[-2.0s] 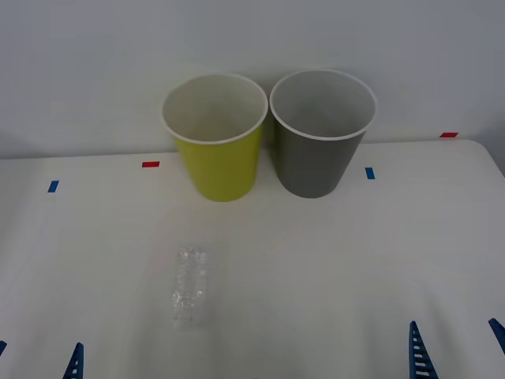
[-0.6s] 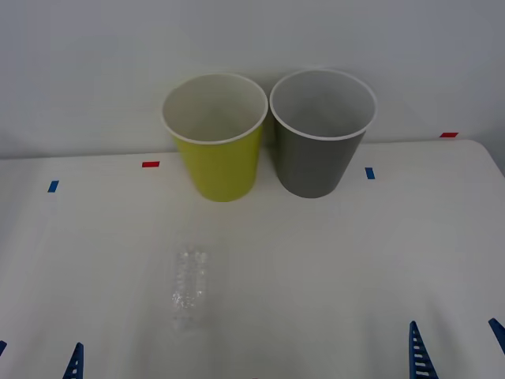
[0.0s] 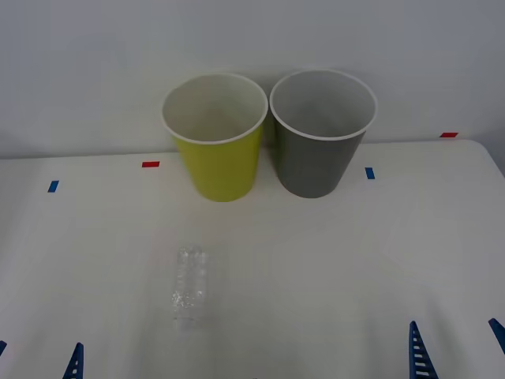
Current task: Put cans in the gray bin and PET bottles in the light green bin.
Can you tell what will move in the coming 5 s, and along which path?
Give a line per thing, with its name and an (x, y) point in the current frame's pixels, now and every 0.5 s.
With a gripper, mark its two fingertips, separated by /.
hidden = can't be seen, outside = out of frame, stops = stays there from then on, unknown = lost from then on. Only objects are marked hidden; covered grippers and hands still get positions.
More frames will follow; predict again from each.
robot's left gripper: (76, 348)/(6, 345) (83, 352)/(15, 350) (95, 349)/(32, 333) (125, 335)/(70, 310) (126, 329)/(75, 298) (141, 306)/(96, 279) (148, 304)/(104, 283) (144, 297)/(100, 281) (147, 290)/(100, 284) (165, 282)/(115, 280) (180, 275)/(129, 275)

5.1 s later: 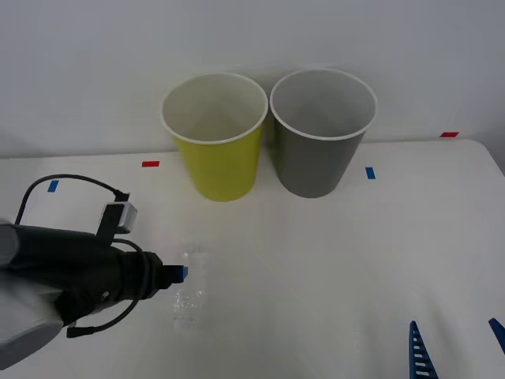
robot's left gripper: (183, 272)/(132, 272) (191, 272)/(138, 275) (199, 271)/(147, 276) (203, 265)/(153, 268) (215, 263)/(165, 266) (207, 266)/(158, 267) (212, 267)/(163, 269) (216, 271)/(167, 273) (218, 274)/(170, 276) (215, 277)/(168, 274) (203, 275)/(182, 273)

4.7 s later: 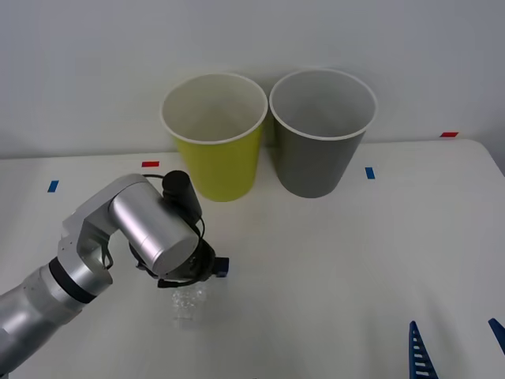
clear plastic bottle: (189, 286) (189, 284) (189, 280) (188, 265) (175, 246) (151, 220) (111, 183) (82, 120) (92, 61) (149, 31) (179, 20)
robot's left gripper: (215, 277)/(171, 274) (198, 274)/(188, 274) (195, 267)/(192, 267) (198, 244)/(194, 244) (185, 225)/(181, 224) (164, 202)/(160, 201) (128, 166)/(124, 165) (102, 106)/(98, 105) (109, 42)/(104, 42) (162, 1)/(157, 0) outside

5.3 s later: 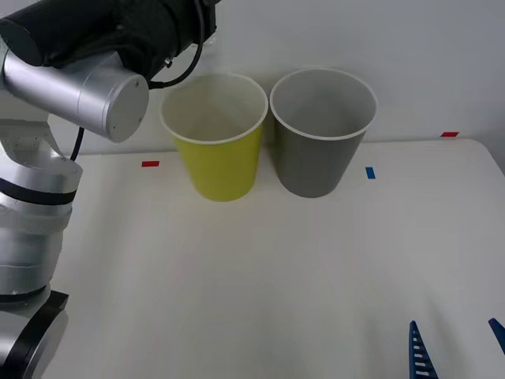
clear plastic bottle: (199, 13) (208, 19) (216, 25) (223, 105) hidden hidden hidden hidden hidden hidden hidden
robot's left gripper: outside outside outside outside outside (242, 6)/outside (189, 61)/(125, 48) (153, 116)/(90, 106) (127, 160)/(63, 152) (112, 189)/(50, 190) (97, 206)/(34, 206)

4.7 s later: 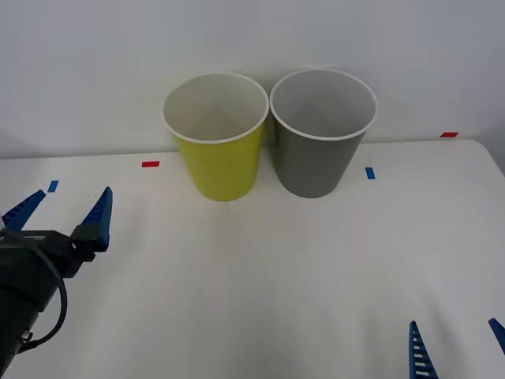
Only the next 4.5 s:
robot's left gripper: (108, 193)/(46, 195) (96, 222)/(33, 221) (98, 284)/(32, 282) (96, 332)/(27, 331) (88, 347)/(16, 351) stops

